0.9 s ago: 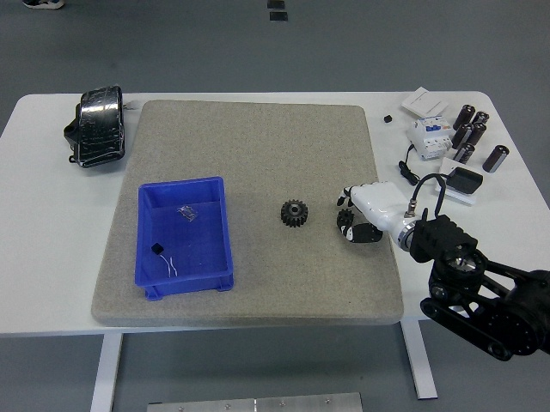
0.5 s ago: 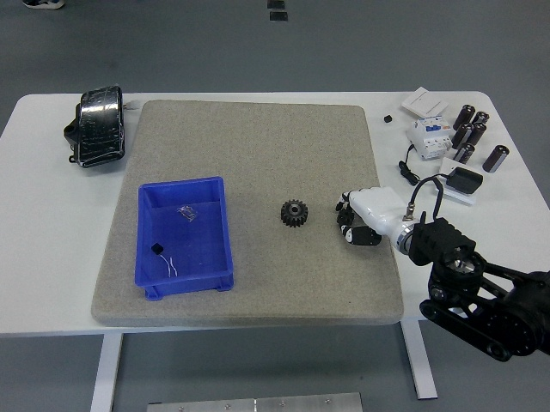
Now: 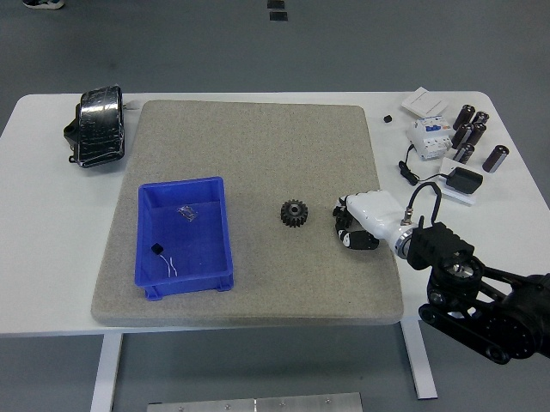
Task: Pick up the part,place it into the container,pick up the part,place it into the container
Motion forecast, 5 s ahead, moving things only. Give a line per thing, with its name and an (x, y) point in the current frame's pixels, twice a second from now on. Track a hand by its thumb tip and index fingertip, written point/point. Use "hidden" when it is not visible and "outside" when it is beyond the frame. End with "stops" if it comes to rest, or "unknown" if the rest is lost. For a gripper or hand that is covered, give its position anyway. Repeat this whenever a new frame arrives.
small black gear: (344, 220) (344, 220) (342, 221) (272, 202) (185, 237) (188, 253) (214, 271) stops
white and black robot hand: (340, 233)/(334, 213) (341, 233)/(333, 213) (340, 235)/(333, 217) (274, 218)/(262, 196) (191, 253)/(174, 232) (188, 261)/(170, 236) (172, 250)/(162, 199) (253, 210)/(248, 170) (284, 227)/(278, 191) (290, 233)/(289, 197) (290, 234)/(288, 198)

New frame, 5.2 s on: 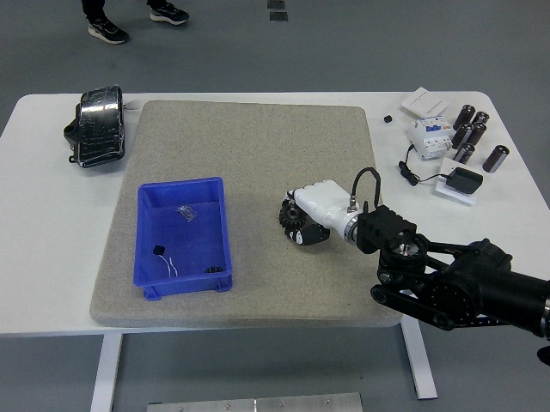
large black gear: (292, 215) (272, 210) (199, 227) (166, 240) (180, 240) (169, 253) (159, 262) stops
white and black robot hand: (290, 234)/(287, 198) (269, 229)/(265, 195) (200, 250)/(186, 211) (171, 265)/(152, 224) (185, 262)/(166, 225) (194, 260)/(173, 218) (189, 232)/(175, 179) (239, 169)/(242, 120) (339, 148)/(346, 119) (414, 150)/(402, 120) (437, 137)/(422, 107)

